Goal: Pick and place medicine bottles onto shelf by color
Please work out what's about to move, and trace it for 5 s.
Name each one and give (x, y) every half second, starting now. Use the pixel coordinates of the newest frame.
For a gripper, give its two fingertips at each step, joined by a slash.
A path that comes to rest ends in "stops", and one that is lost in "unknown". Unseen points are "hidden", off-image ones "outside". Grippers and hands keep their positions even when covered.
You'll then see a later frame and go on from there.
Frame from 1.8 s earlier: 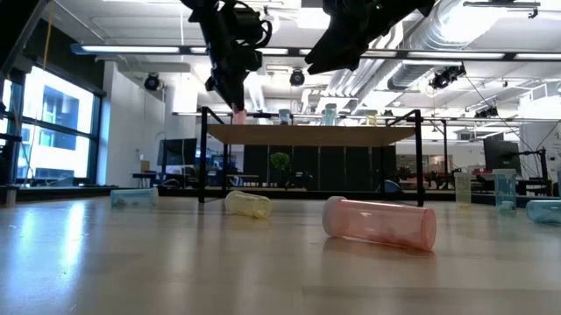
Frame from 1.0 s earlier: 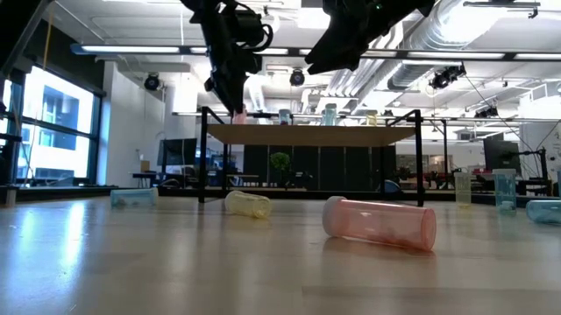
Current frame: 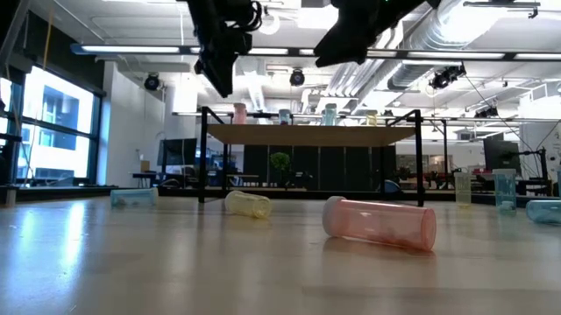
robot's left gripper: (225, 96)/(229, 93) (242, 84)/(245, 79) (249, 90)/(250, 84) (252, 114)/(252, 108) (250, 124)/(250, 119) (257, 119)/(256, 113) (258, 118)/(256, 112) (257, 118)/(255, 113) (257, 118)/(254, 113) (257, 119)/(253, 114) (254, 122)/(250, 117)
robot's right gripper: (316, 54)/(317, 65) (348, 48)/(348, 56) (366, 82)/(366, 90) (389, 105)/(394, 112) (408, 79)/(417, 87) (429, 71)/(444, 77) (454, 102)/(474, 106) (463, 122)/(485, 126) (456, 141)/(480, 147) (455, 152)/(481, 157) (449, 163)/(474, 168)

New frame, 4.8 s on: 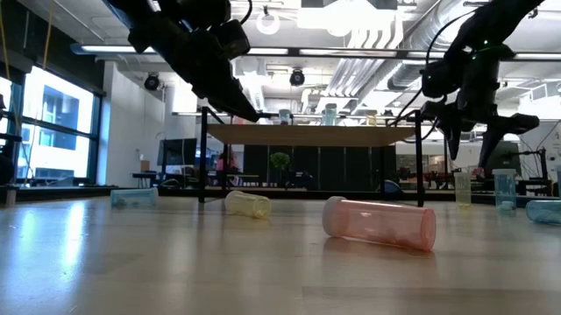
yellow medicine bottle: (463, 189) (463, 189) (463, 189) (463, 189) (463, 189) (466, 189) (467, 189) (474, 188) (473, 176) (461, 146) (442, 113)
robot's left gripper: (256, 120)/(253, 115) (254, 122)/(250, 117) (251, 124)/(247, 120) (248, 127)/(244, 123) stops
robot's right gripper: (453, 160)/(479, 165) (450, 168)/(476, 172) (447, 167)/(473, 172) (451, 169)/(477, 172) (449, 173)/(475, 176) (452, 177)/(477, 179) (457, 177)/(472, 179) (463, 177)/(478, 178) (464, 162)/(478, 164) (455, 130)/(468, 133) (438, 82)/(450, 86)

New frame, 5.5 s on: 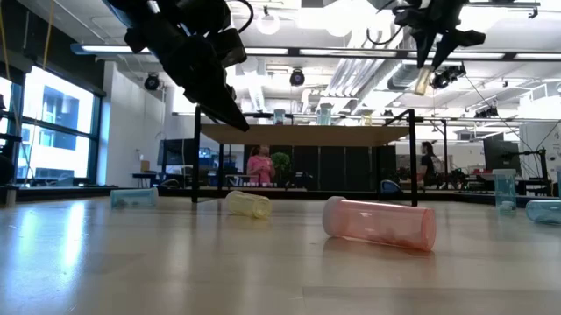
yellow medicine bottle: (423, 81) (406, 92) (389, 103) (377, 112) (375, 115) (373, 117) stops
robot's left gripper: (246, 129)/(243, 124) (246, 129)/(243, 123) (246, 129)/(243, 123) (247, 129)/(243, 123) (246, 129)/(243, 123) (246, 129)/(243, 124) (245, 130)/(241, 125) (244, 130)/(241, 125) (244, 130)/(241, 125) (244, 115)/(243, 109) (226, 92)/(224, 85)
robot's right gripper: (419, 70)/(430, 73) (394, 68)/(403, 72) (379, 90)/(388, 93) (372, 102)/(381, 104) (369, 105)/(379, 108) (369, 106)/(378, 109) (369, 107)/(378, 110) (367, 105)/(378, 109) (360, 80)/(371, 85) (344, 58)/(347, 65) (357, 83)/(359, 91)

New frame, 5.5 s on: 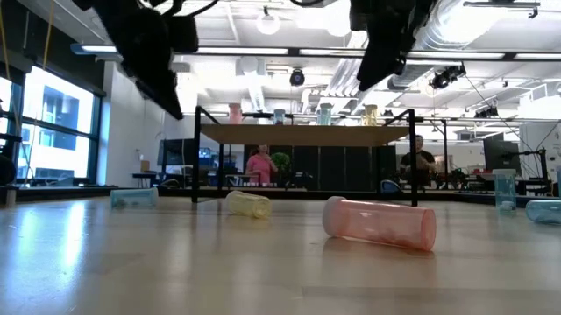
blue medicine bottle: (134, 198) (134, 198) (134, 198) (135, 198) (138, 198) (142, 198) (152, 193) (191, 142) (237, 81) (258, 28) (261, 3)
robot's left gripper: (180, 118)/(178, 112) (147, 155)/(143, 154) (126, 172)/(126, 174) (125, 182)/(127, 182) (122, 197)/(124, 199) (126, 205)/(128, 206) (128, 204)/(129, 205) (187, 168)/(187, 165) (244, 102)/(245, 97) (262, 38)/(263, 33) (267, 8)/(268, 2)
robot's right gripper: (360, 82)/(361, 91) (357, 89)/(359, 98) (357, 89)/(358, 98) (353, 87)/(354, 95) (351, 85)/(352, 94) (351, 85)/(352, 94) (349, 84)/(351, 93) (335, 67)/(336, 79) (317, 44)/(317, 58) (300, 18)/(300, 30) outside/(278, 9)

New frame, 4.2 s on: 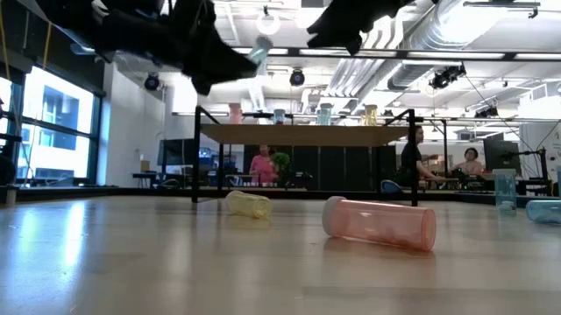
blue medicine bottle: (256, 56) (259, 9) (262, 1) (263, 2) (264, 0) (264, 0) (264, 0) (265, 1) (272, 35) (277, 67) (281, 96)
robot's left gripper: (256, 74)/(256, 68) (264, 22)/(265, 16) (267, 10)/(268, 4) (267, 12)/(269, 6) (268, 7)/(270, 2) (268, 8)/(270, 2) (268, 8)/(270, 2) (268, 16)/(270, 10) (263, 51)/(269, 44) (256, 87)/(257, 75) (240, 98)/(238, 73)
robot's right gripper: (308, 32)/(308, 45) outside/(293, 14) outside/(273, 2) outside outside outside outside outside (264, 26)/(265, 31) (282, 78)/(283, 84) (279, 102)/(279, 111)

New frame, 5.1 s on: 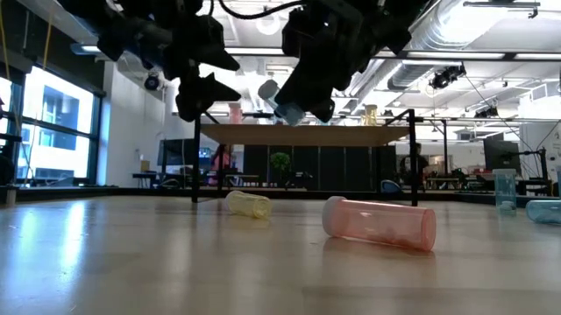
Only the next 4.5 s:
blue medicine bottle: (281, 102) (271, 83) (270, 84) (269, 86) (269, 87) (269, 88) (269, 88) (269, 89) (271, 91) (273, 93)
robot's left gripper: (238, 97)/(237, 70) (239, 86)/(238, 54) (252, 72)/(251, 45) (242, 86)/(238, 63) (262, 92)/(257, 68) (266, 92)/(262, 71) (265, 87)/(262, 74) (265, 87)/(263, 74) (265, 88)/(262, 75) (269, 88)/(269, 77)
robot's right gripper: (279, 104)/(278, 113) (266, 81)/(265, 92) (266, 83)/(266, 94) (267, 90)/(267, 100) (267, 91)/(268, 101) (267, 90)/(267, 100) (266, 91)/(266, 101) (263, 90)/(264, 103) (276, 70)/(276, 91) (305, 37)/(302, 56)

